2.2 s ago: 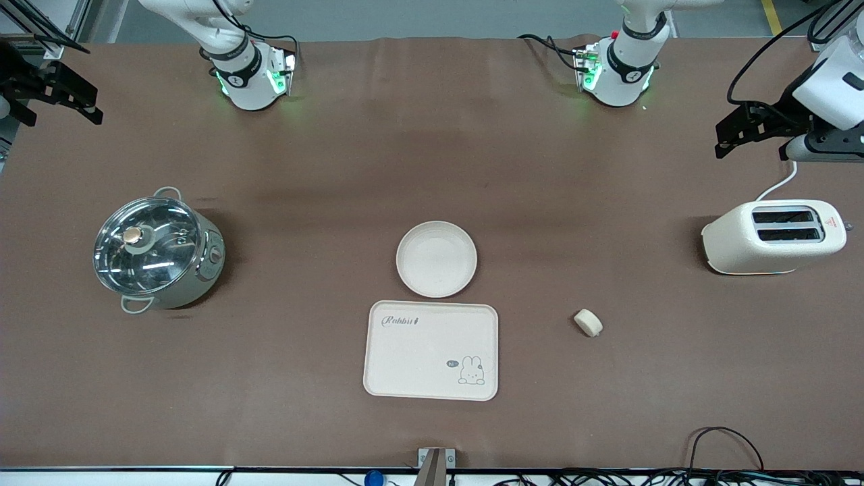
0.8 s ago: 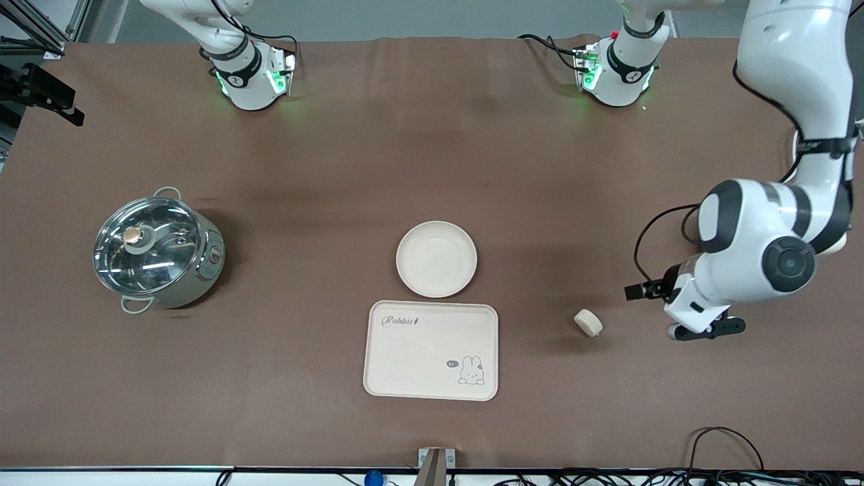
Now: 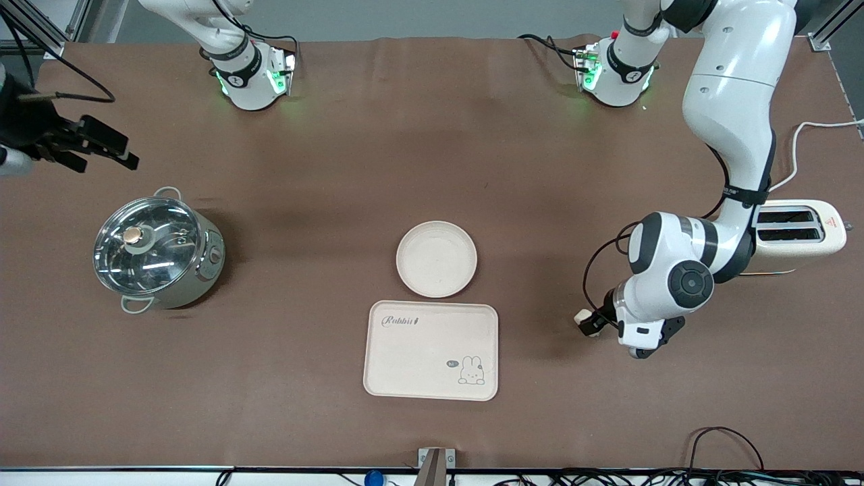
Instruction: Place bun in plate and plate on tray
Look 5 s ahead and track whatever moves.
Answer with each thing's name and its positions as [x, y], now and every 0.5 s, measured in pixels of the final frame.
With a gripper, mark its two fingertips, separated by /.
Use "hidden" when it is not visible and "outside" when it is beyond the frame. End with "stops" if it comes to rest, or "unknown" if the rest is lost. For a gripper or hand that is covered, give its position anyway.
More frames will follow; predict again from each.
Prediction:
small white bun: [587, 323] [587, 323] [586, 320] [526, 297] hidden [444, 254] [444, 254] [444, 254] [444, 254] [440, 275] [436, 298]
round white plate: [436, 259] [436, 259] [436, 259] [436, 259] [436, 259] [436, 259] [436, 259] [436, 259] [436, 259] [432, 280] [428, 303]
robot's left gripper: [584, 325]/[612, 302] [586, 336]/[607, 311] [586, 332]/[595, 321] [527, 308]/[531, 303] [443, 262]/[453, 256] [443, 292]/[471, 270] [574, 321]/[608, 297] [692, 258]/[743, 245] [742, 187]/[803, 181] [740, 144]/[799, 141] [730, 147]/[788, 144]
robot's right gripper: [86, 167]/[135, 164] [142, 196]/[187, 199] [184, 220]/[225, 226] [251, 225]/[286, 231] [315, 227]/[348, 233] [351, 240]/[382, 243] [381, 244]/[410, 247] [392, 250]/[405, 252] [400, 252]/[401, 252] [402, 252]/[403, 253] [394, 270]/[396, 270]

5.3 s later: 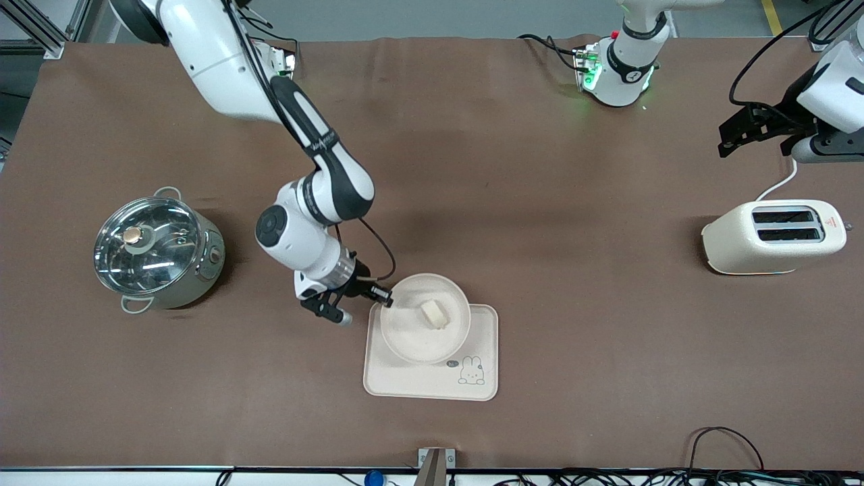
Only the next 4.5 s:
small white bun: [433, 315] [432, 330] [431, 341] stops
round white plate: [425, 319] [424, 334] [424, 345] stops
robot's right gripper: [388, 301]/[389, 302] [382, 328]/[383, 329] [388, 331]/[389, 331] [384, 329]/[394, 333] [376, 323]/[401, 335] [343, 299]/[374, 312] [254, 231]/[294, 241] [115, 191]/[163, 195] outside/[53, 125] [9, 131]/[66, 130]

